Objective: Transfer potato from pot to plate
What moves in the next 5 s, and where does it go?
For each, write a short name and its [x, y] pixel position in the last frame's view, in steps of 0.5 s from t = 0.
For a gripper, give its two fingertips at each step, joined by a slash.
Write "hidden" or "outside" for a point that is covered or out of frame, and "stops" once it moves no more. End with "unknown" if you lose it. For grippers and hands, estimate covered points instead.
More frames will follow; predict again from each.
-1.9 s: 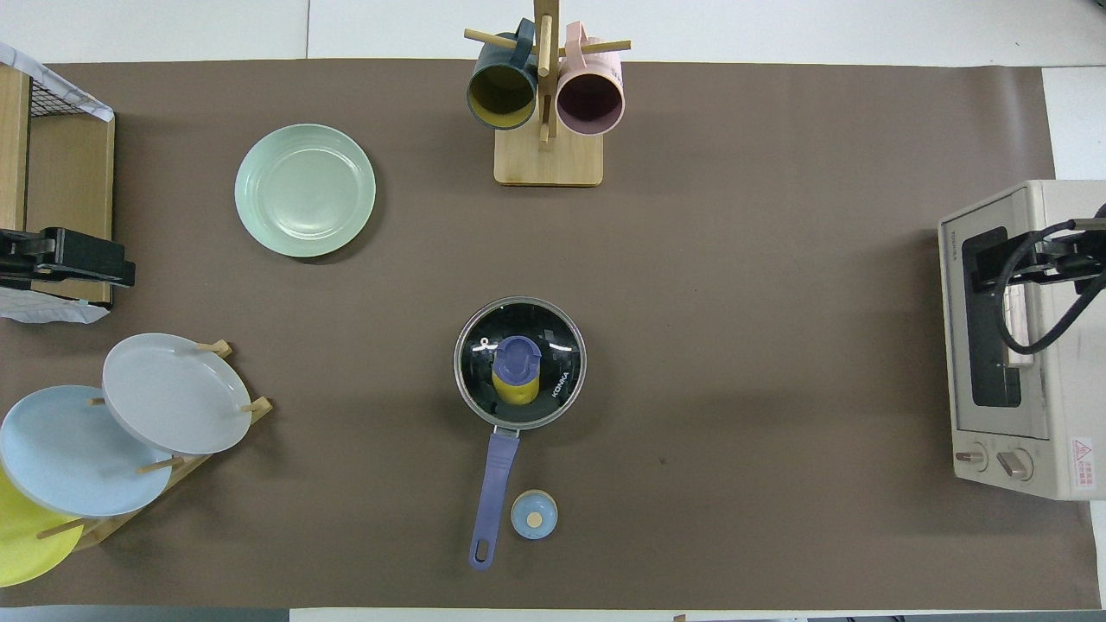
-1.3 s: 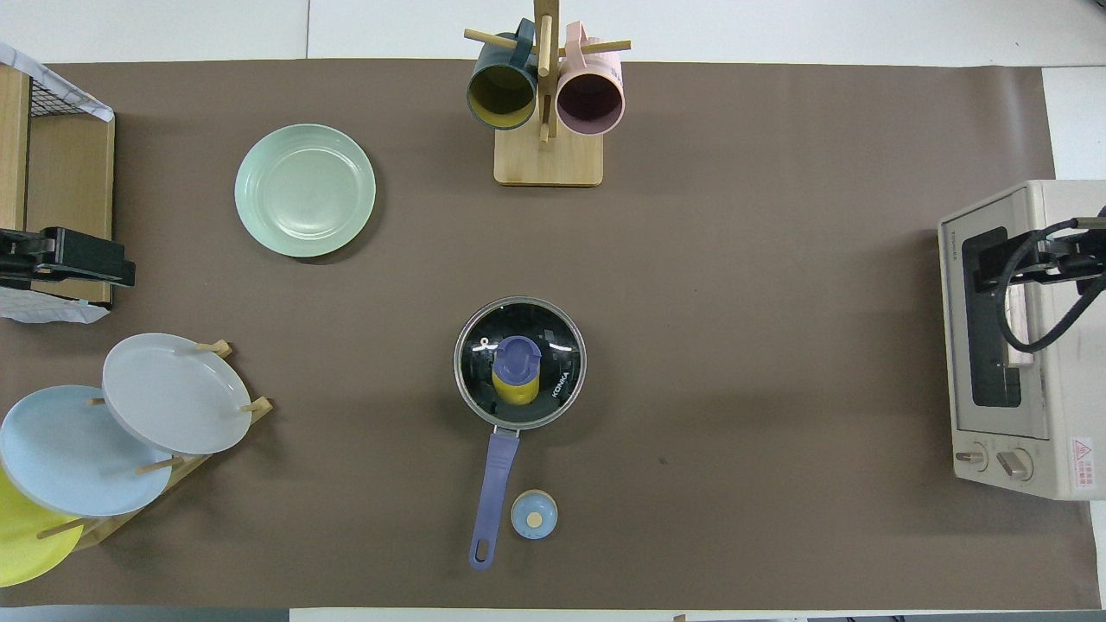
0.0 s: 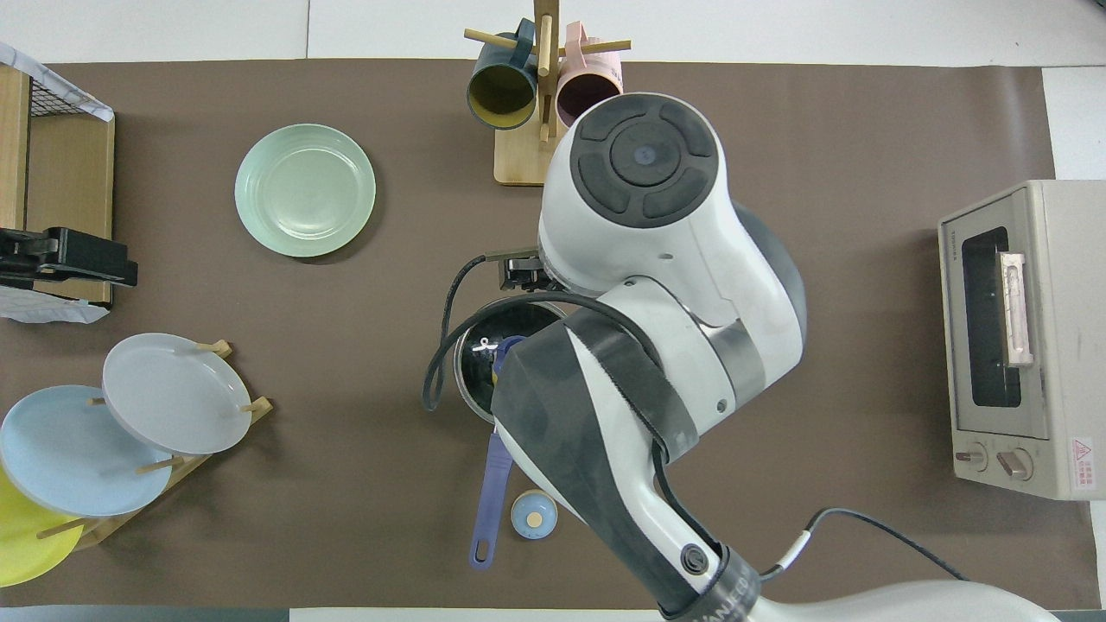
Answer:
glass lid with blue knob: [520, 361] hidden hidden [520, 361] [520, 361] hidden [600, 282] [716, 258] [805, 282] [809, 291] [807, 292]
robot's left gripper: [119, 270]/[19, 274] [118, 267]/[18, 270] [118, 261]/[18, 265] [119, 261]/[19, 265] [119, 262]/[20, 265] [120, 261]/[20, 265] [156, 256]/[57, 256] [275, 273]/[182, 277] [445, 310]/[362, 318] [535, 339]/[466, 342] [539, 357]/[473, 355]
robot's right gripper: [613, 277]/[532, 283] [544, 327]/[469, 335] [552, 338]/[483, 348] [551, 360]/[483, 372] [540, 362]/[494, 371] [539, 352]/[493, 360] [649, 261]/[604, 275] [814, 240]/[775, 258] [845, 275]/[810, 293] [842, 282]/[801, 302] [883, 246]/[812, 265]

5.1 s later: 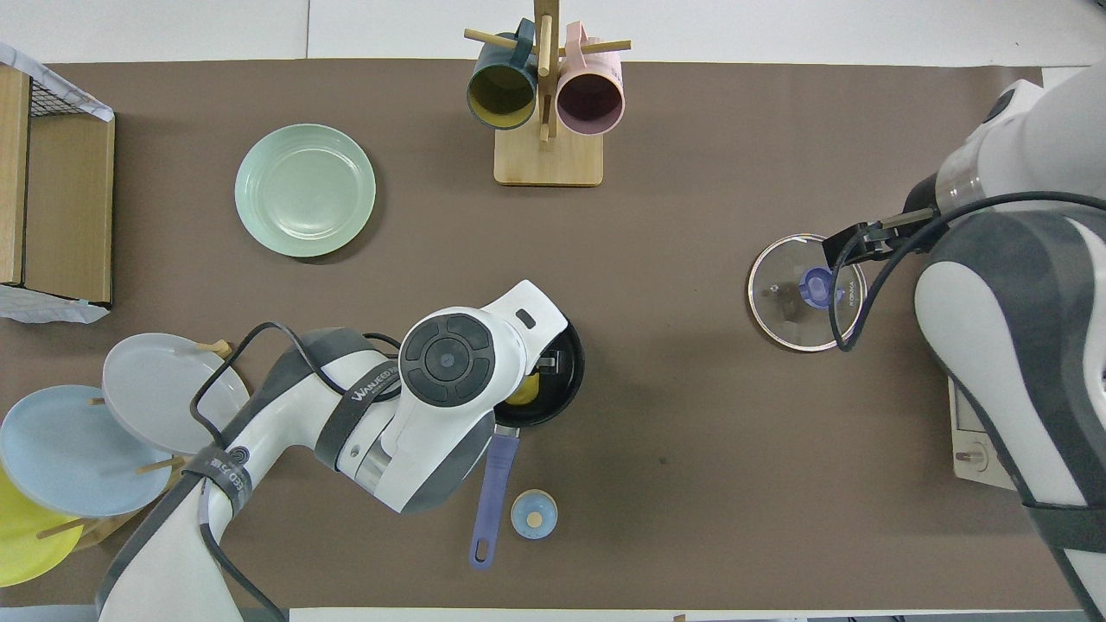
yellow potato: [515, 371] hidden hidden hidden [501, 347] [407, 286] [323, 231] [299, 206] stops
robot's left gripper: [539, 359]/[473, 357] [545, 368]/[482, 364] [545, 368]/[485, 364] [533, 356]/[491, 353] [529, 341]/[484, 340] [417, 258]/[364, 264] [278, 190]/[230, 191] [315, 197]/[275, 196] [315, 198]/[275, 195] [284, 178]/[218, 175] [142, 218]/[52, 223]
robot's right gripper: [905, 243]/[827, 260] [990, 264]/[902, 275] [1003, 288]/[915, 298] [1010, 279]/[922, 288] [1033, 268]/[942, 276] [1039, 265]/[948, 272] [1060, 260]/[967, 265] stops

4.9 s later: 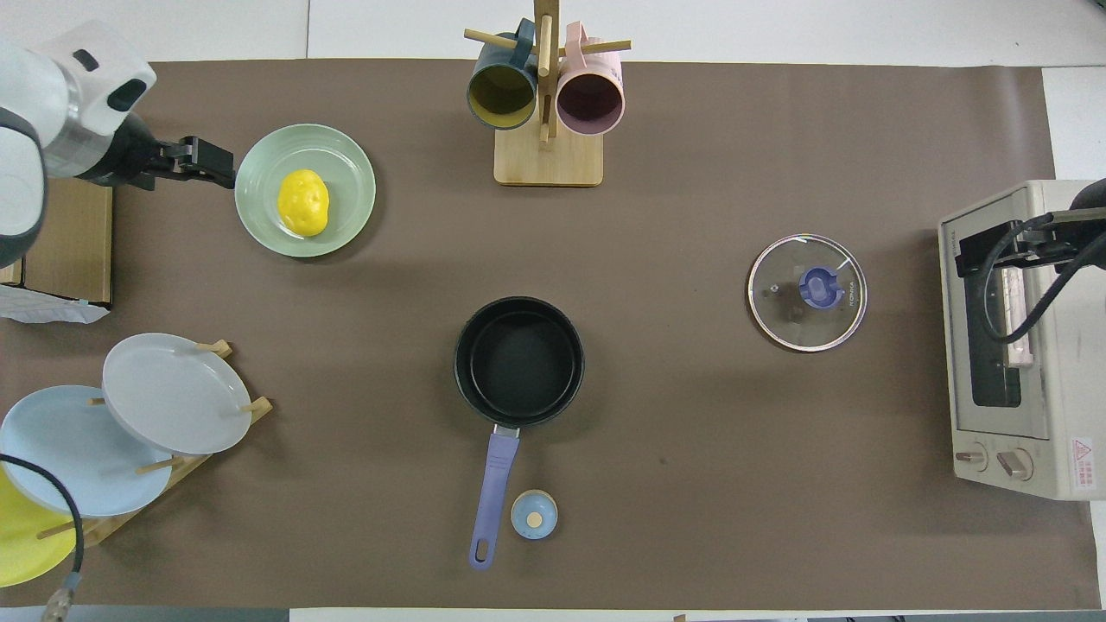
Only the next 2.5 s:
robot's left gripper: [172, 195]/[87, 199] [85, 300]/outside [101, 323]/[2, 328] [96, 294]/outside stops

